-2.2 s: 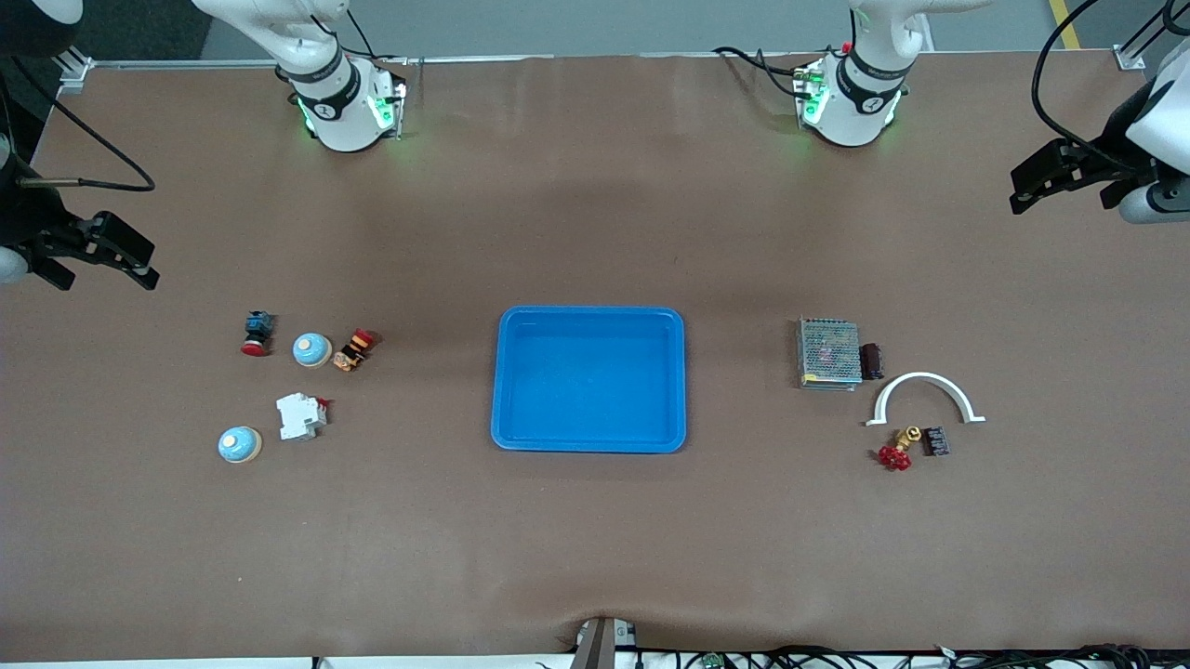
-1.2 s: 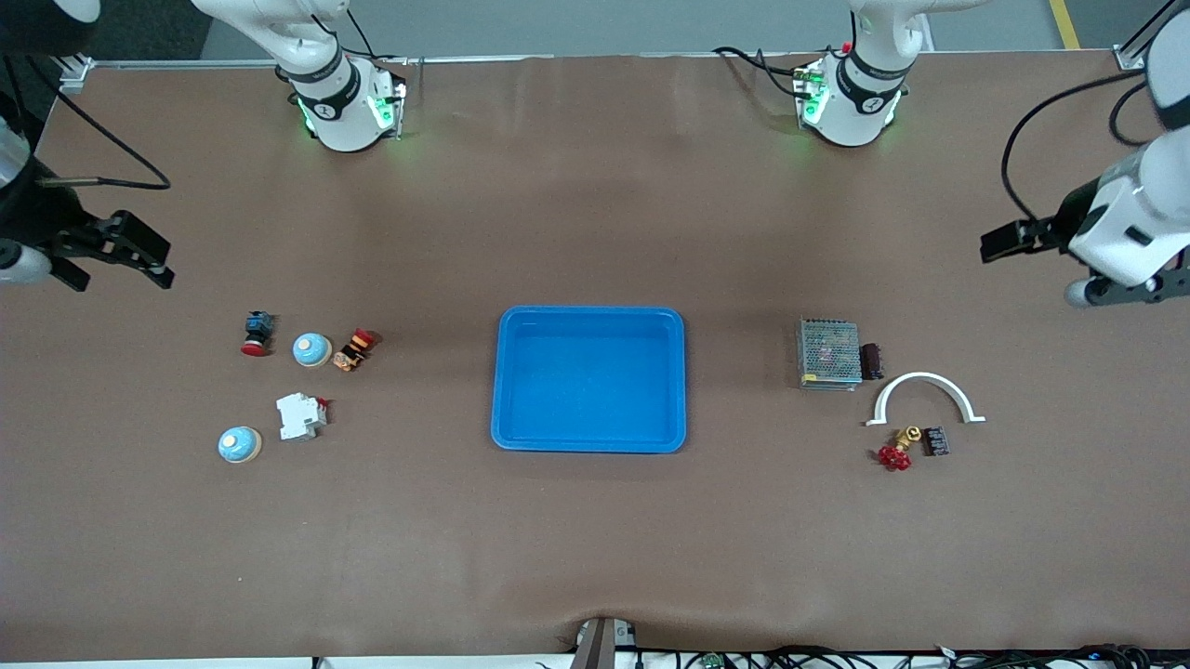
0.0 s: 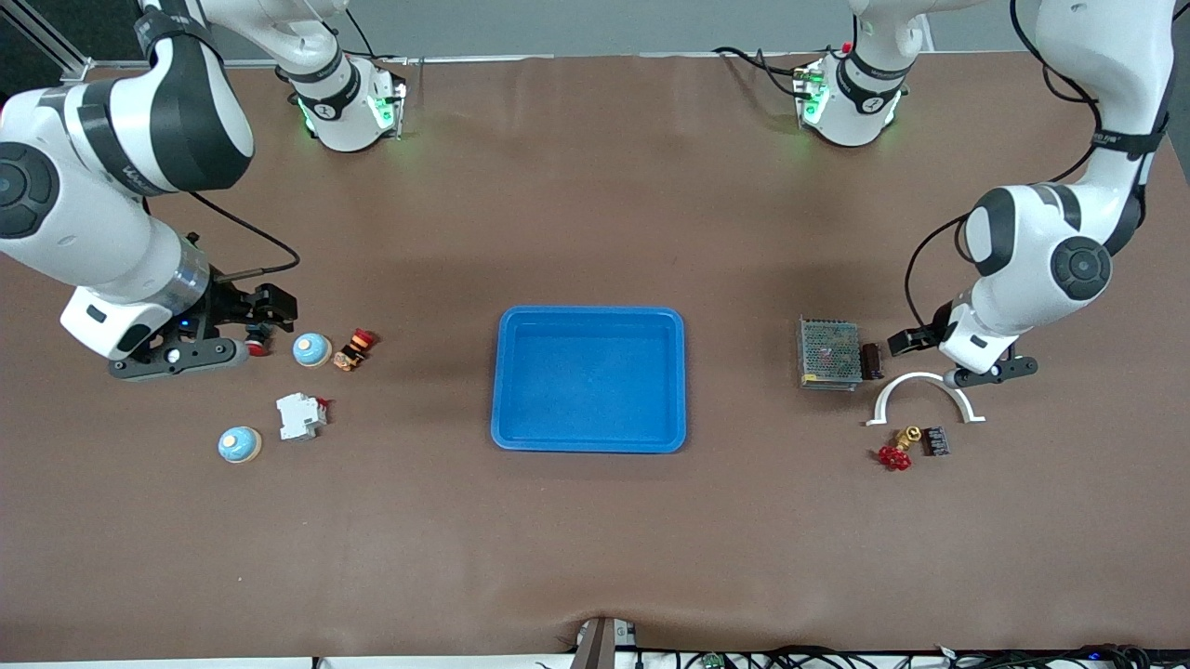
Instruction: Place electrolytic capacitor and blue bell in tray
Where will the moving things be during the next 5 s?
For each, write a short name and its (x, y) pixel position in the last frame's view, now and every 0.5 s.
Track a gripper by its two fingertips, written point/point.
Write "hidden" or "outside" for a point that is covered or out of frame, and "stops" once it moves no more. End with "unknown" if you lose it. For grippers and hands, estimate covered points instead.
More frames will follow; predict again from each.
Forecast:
dark brown electrolytic capacitor: (870, 361) (870, 361) (870, 361) (879, 359) (895, 357) (889, 358) (843, 362) (771, 370) (696, 379) (658, 376) (638, 370)
robot's left gripper: (901, 343)/(943, 334) (879, 358)/(915, 349) (868, 360)/(897, 353) (874, 356)/(888, 353) (896, 350)/(911, 348) (889, 359)/(905, 356) (837, 364)/(852, 358) (764, 373)/(778, 365) (694, 382)/(706, 371) (652, 373)/(661, 360) (645, 362)/(653, 349)
robot's right gripper: (221, 337)/(289, 325) (222, 346)/(291, 334) (235, 353)/(301, 331) (217, 378)/(268, 336) (199, 439)/(232, 388) (208, 459)/(236, 409) (211, 466)/(240, 417) (208, 465)/(235, 417) (215, 464)/(242, 418) (222, 466)/(248, 420) (229, 468)/(254, 423)

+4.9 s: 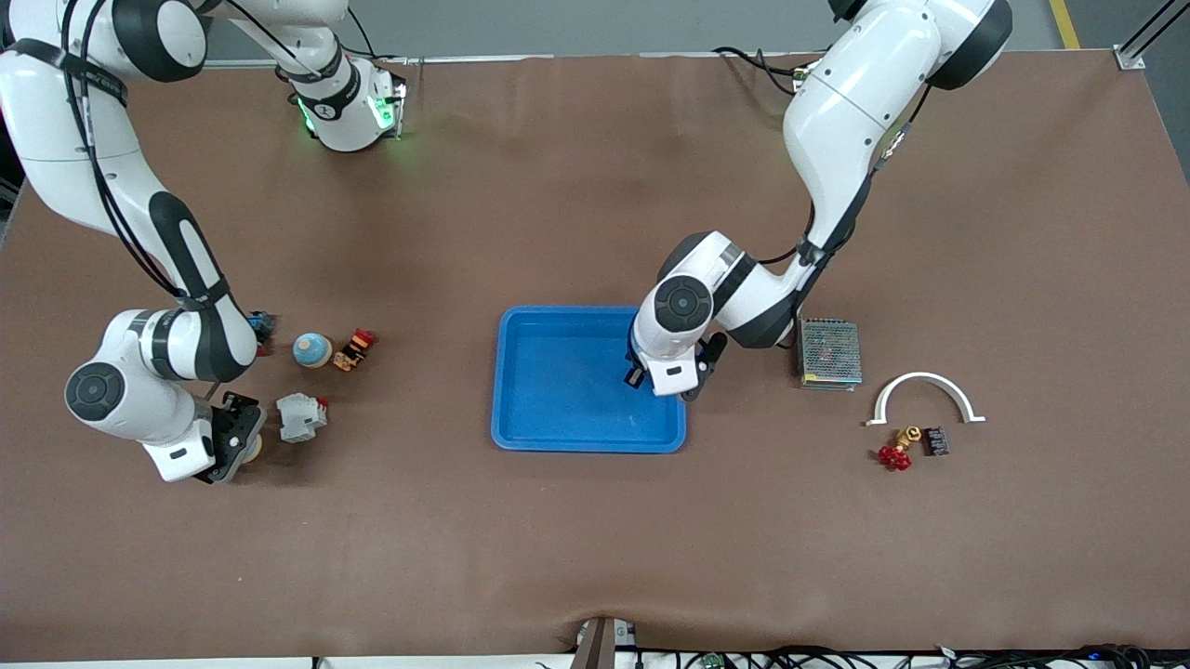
blue bell: (242, 444) (242, 444) (244, 444) (256, 442) (305, 417) (354, 392) (428, 367) hidden hidden hidden hidden
black electrolytic capacitor: (937, 440) (937, 440) (937, 440) hidden hidden (937, 440) (937, 440) (941, 442) (945, 444) (950, 446) (901, 439)
robot's left gripper: (645, 362)/(652, 350) (643, 380)/(661, 347) (703, 426)/(721, 379) (838, 445)/(867, 400) (932, 438)/(970, 401) (951, 426)/(987, 392) (938, 431)/(971, 402) (931, 433)/(959, 409) (941, 432)/(955, 422) (944, 433)/(960, 423) (896, 428)/(911, 416)
robot's right gripper: (229, 468)/(254, 423) (230, 467)/(254, 424) (235, 463)/(253, 431) (241, 466)/(258, 433) (224, 465)/(249, 429) (319, 404)/(355, 379) (404, 369)/(442, 354) (477, 346)/(515, 339) (524, 324)/(560, 321) (520, 349)/(555, 346) (524, 358)/(558, 355)

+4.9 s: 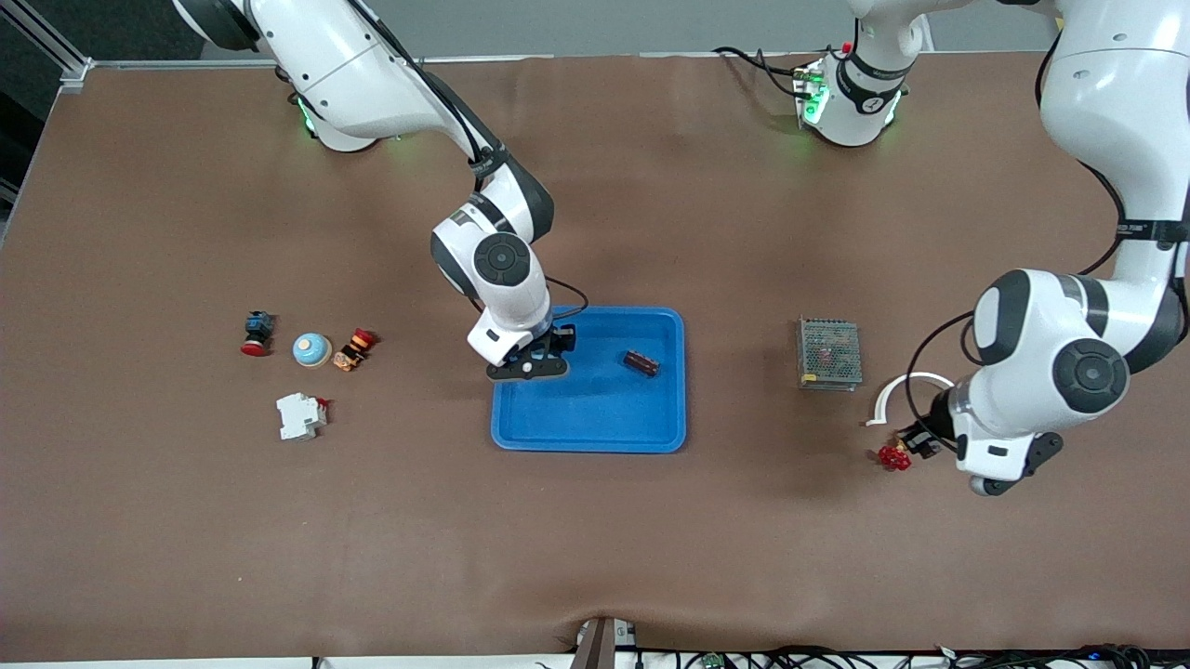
black electrolytic capacitor: (917, 440) (809, 427) (707, 417) (649, 408) (628, 403) (635, 410) (647, 416) stops
robot's left gripper: (908, 428)/(923, 417) (807, 415)/(821, 402) (713, 417)/(726, 404) (646, 405)/(659, 393) (641, 400)/(654, 388) (644, 409)/(662, 391) (660, 432)/(696, 397) (785, 447)/(831, 412) (924, 461)/(982, 434) (1056, 425)/(1129, 406) (1080, 386)/(1161, 368)
robot's right gripper: (523, 357)/(557, 354) (526, 358)/(559, 355) (526, 357)/(560, 354) (519, 353)/(566, 348) (488, 322)/(540, 312) (386, 344)/(441, 318) (288, 368)/(337, 327) (245, 391)/(287, 350) (275, 374)/(311, 335) (288, 363)/(323, 326) (287, 365)/(321, 329)

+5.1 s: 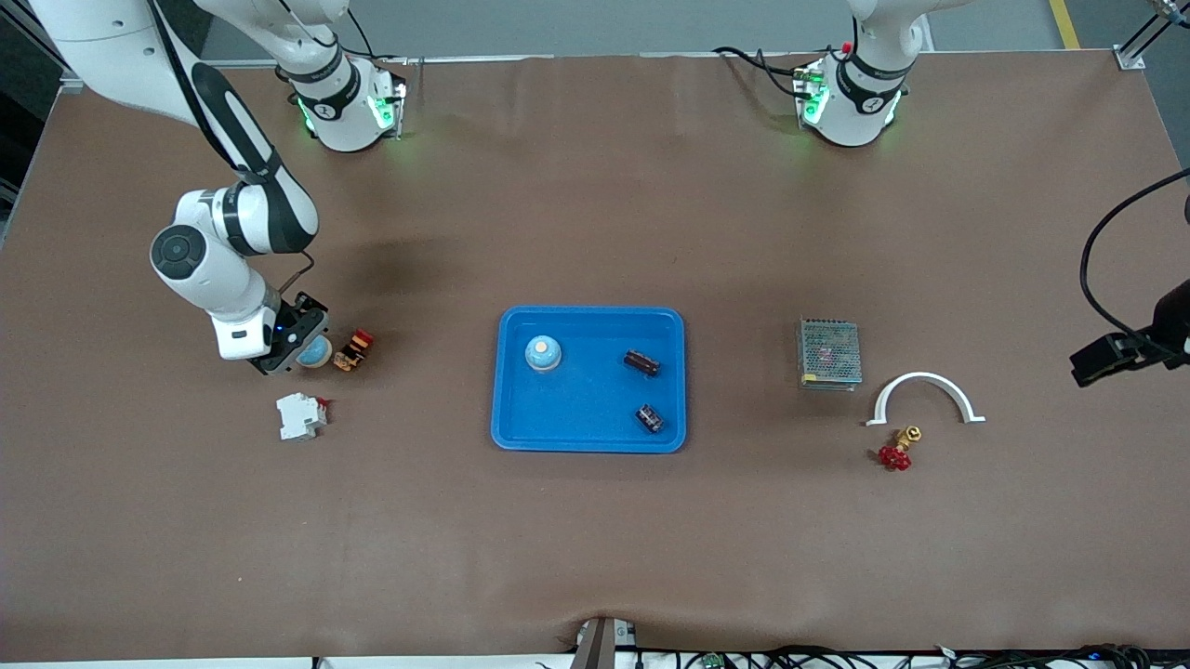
robot's left gripper: (1080, 378)/(1162, 360) (1070, 331)/(1153, 317) (1046, 287)/(1126, 277) (1054, 248)/(1136, 237) (1057, 244)/(1140, 233) (1050, 236)/(1132, 225) stops
robot's right gripper: (286, 366)/(320, 330) (295, 367)/(327, 332) (297, 367)/(329, 332) (304, 364)/(326, 340) (302, 367)/(324, 342) (274, 377)/(299, 349) (336, 373)/(370, 348) (435, 377)/(470, 358) (500, 395)/(534, 379) (525, 398)/(557, 383) (532, 397)/(563, 383)

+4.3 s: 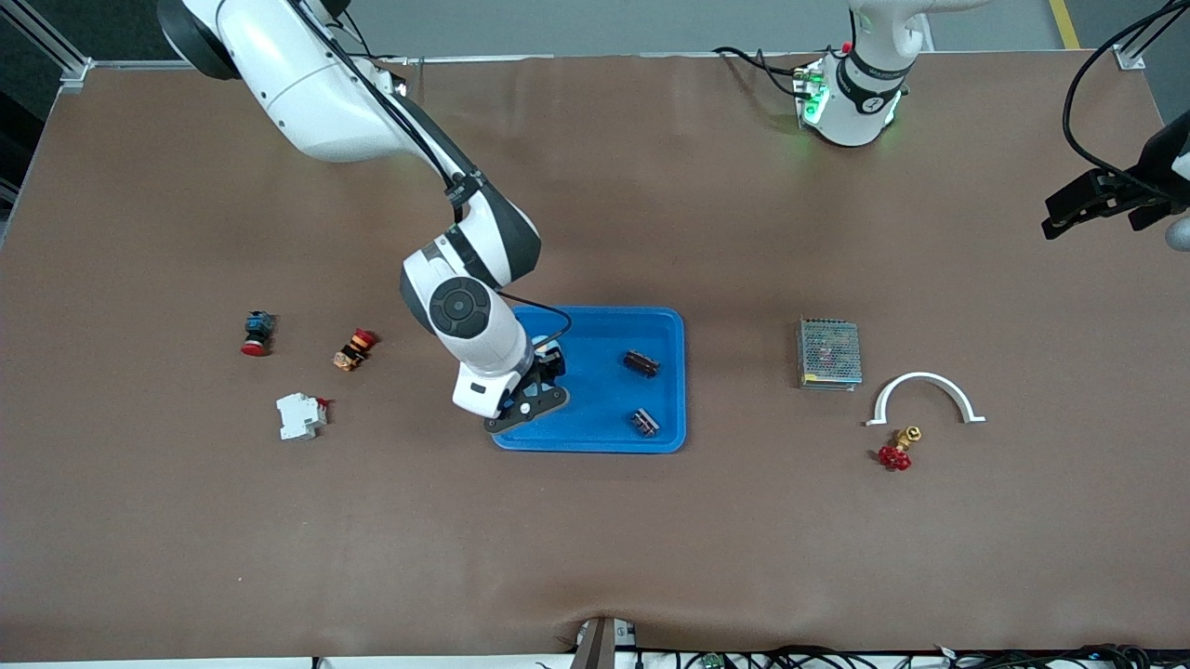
robot's right gripper: (517, 396)/(550, 382) (529, 399)/(560, 385) (526, 401)/(556, 386) (527, 403)/(557, 389) (520, 408)/(561, 387) (519, 403)/(564, 381) (485, 343)/(538, 320) (406, 261)/(470, 239) (246, 217)/(320, 205) (135, 232)/(211, 227) (44, 259)/(124, 261)

